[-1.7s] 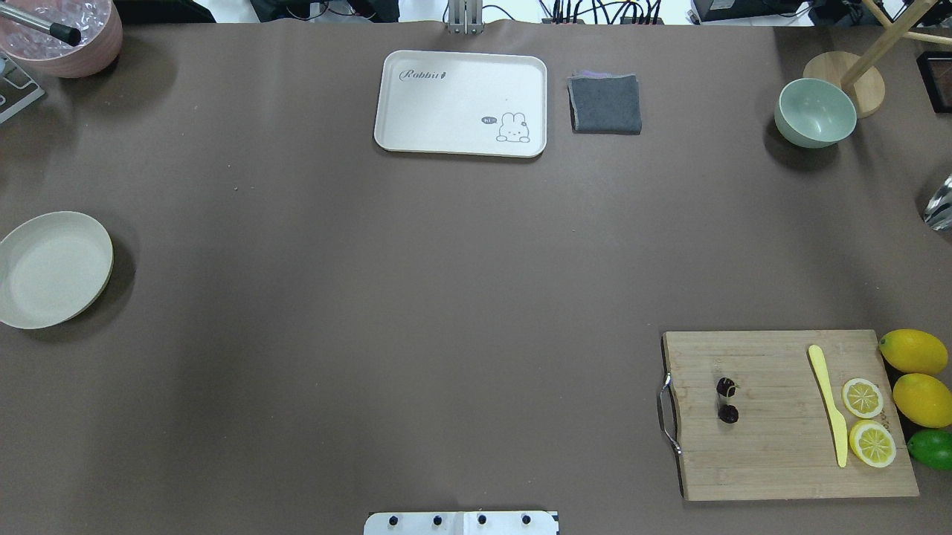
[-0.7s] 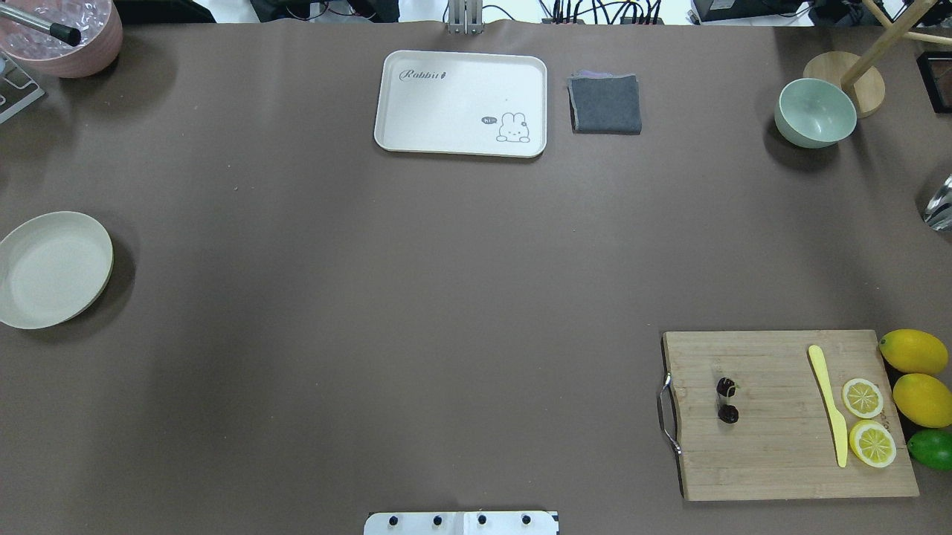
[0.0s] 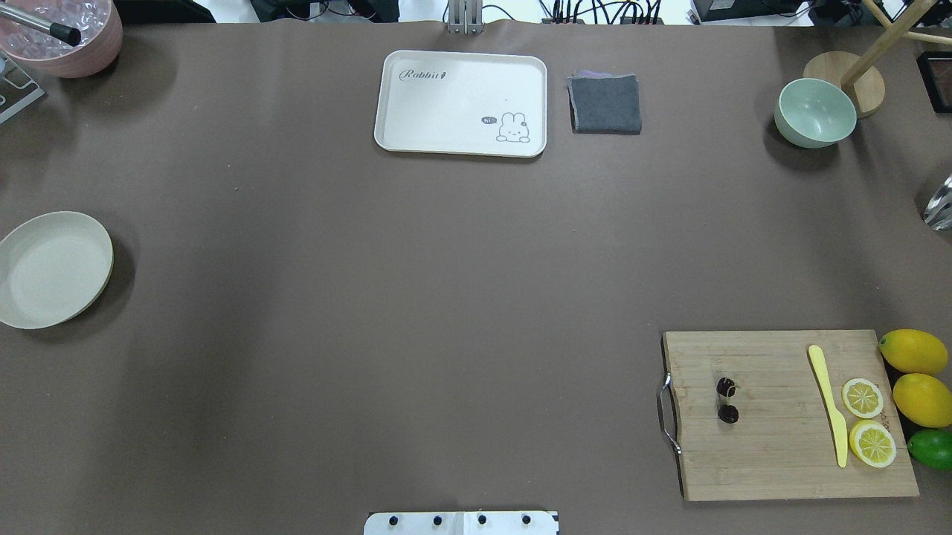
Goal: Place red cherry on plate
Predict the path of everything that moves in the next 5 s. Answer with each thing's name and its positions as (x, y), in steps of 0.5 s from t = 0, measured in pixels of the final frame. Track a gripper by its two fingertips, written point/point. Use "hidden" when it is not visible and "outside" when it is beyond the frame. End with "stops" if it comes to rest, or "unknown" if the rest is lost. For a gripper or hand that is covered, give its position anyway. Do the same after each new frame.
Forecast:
round white plate: (52, 269) (52, 269) (52, 269) (52, 269) (52, 269) (52, 269) (53, 270) (55, 273) (66, 295) (108, 185) (195, 164)
robot's left gripper: outside outside outside outside/(2, 239) outside/(31, 258) outside/(20, 276) outside/(11, 286) outside/(3, 287) (13, 282)/(15, 283) (56, 181)/(58, 181) (204, 144)/(207, 143)

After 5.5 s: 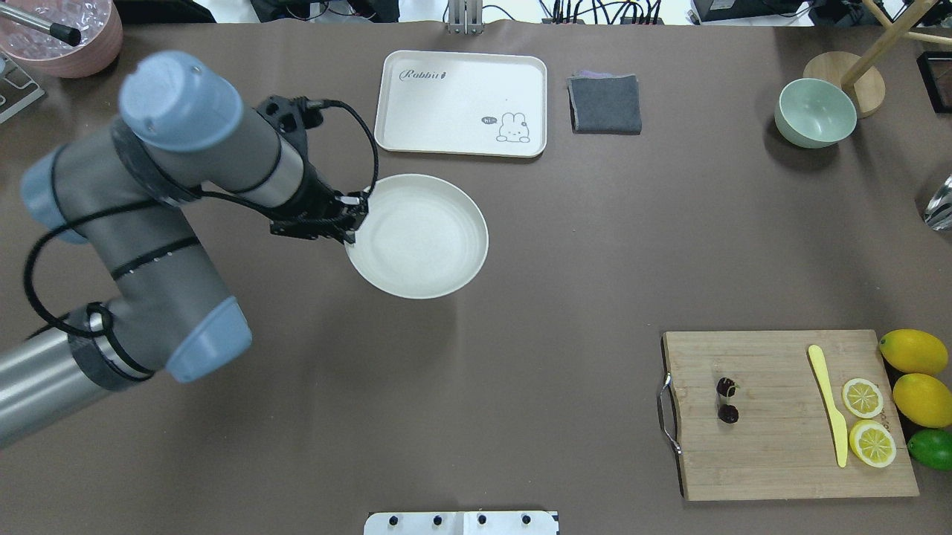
round white plate: (416, 236) (467, 280) (474, 285) (480, 290) stops
robot's left gripper: (343, 233)/(346, 233) (405, 286)/(408, 285) (419, 297)/(423, 296) (375, 278)/(409, 269) (195, 216)/(250, 199) (94, 213)/(148, 197) (84, 217)/(137, 207) (75, 214)/(128, 206) (65, 210)/(118, 201) stops
robot's right gripper: outside outside outside outside outside outside (826, 242)/(894, 241) (718, 323)/(785, 324) (681, 378)/(741, 380) (696, 386)/(748, 388) (713, 390)/(745, 391)

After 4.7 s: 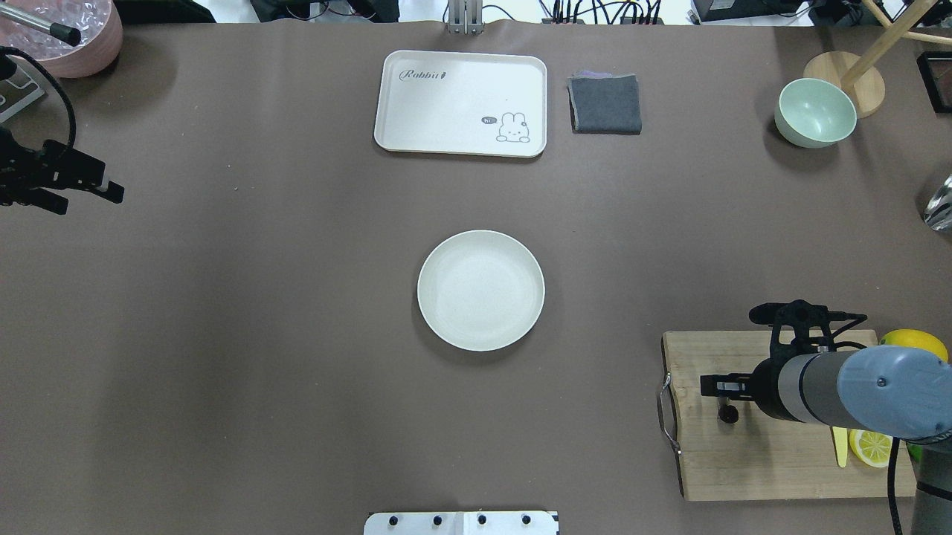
pair of dark red cherries: (727, 400) (730, 403) (730, 399) (767, 312) (700, 207) (535, 223) (463, 266) hidden hidden (479, 275) (479, 275)
robot's left gripper: (66, 207)/(120, 197) (66, 207)/(120, 198) (67, 207)/(121, 197) (69, 207)/(122, 198) (68, 208)/(122, 198) (67, 209)/(120, 199) (63, 207)/(117, 197) (63, 205)/(118, 195) (69, 201)/(123, 191) (70, 201)/(123, 192) (4, 183)/(57, 180)
robot's right gripper: (703, 388)/(749, 390) (723, 392)/(734, 392) (722, 388)/(729, 389) (760, 311)/(768, 312) (699, 194)/(708, 195) (526, 209)/(535, 210) (457, 255)/(464, 256) (471, 266)/(477, 266) (464, 263)/(492, 266) (488, 228)/(551, 235) (692, 178)/(760, 176)

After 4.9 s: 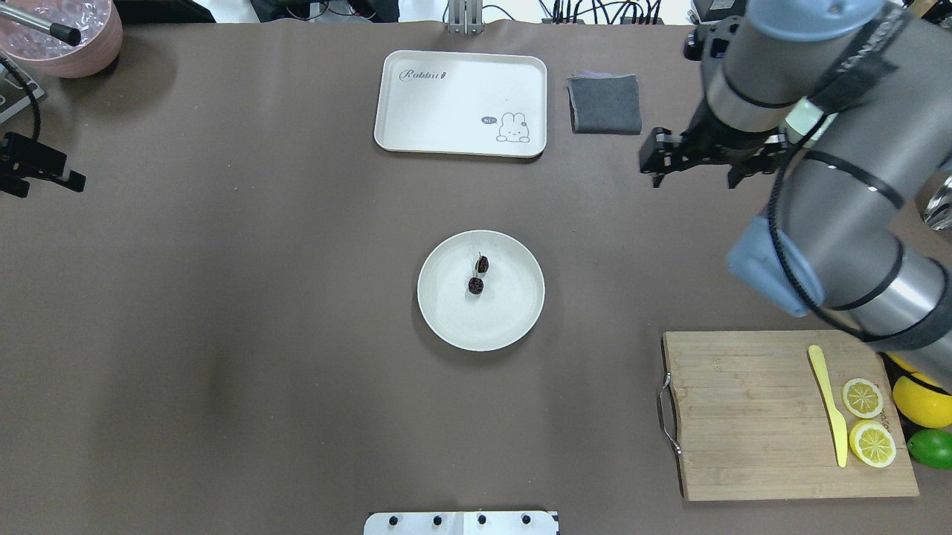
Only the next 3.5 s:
robot's left gripper: (27, 190)/(80, 185) outside outside (5, 160)/(57, 152) (15, 175)/(68, 167) outside outside outside
robot's right gripper: (645, 186)/(713, 187) (838, 154)/(906, 145) outside outside outside outside outside outside

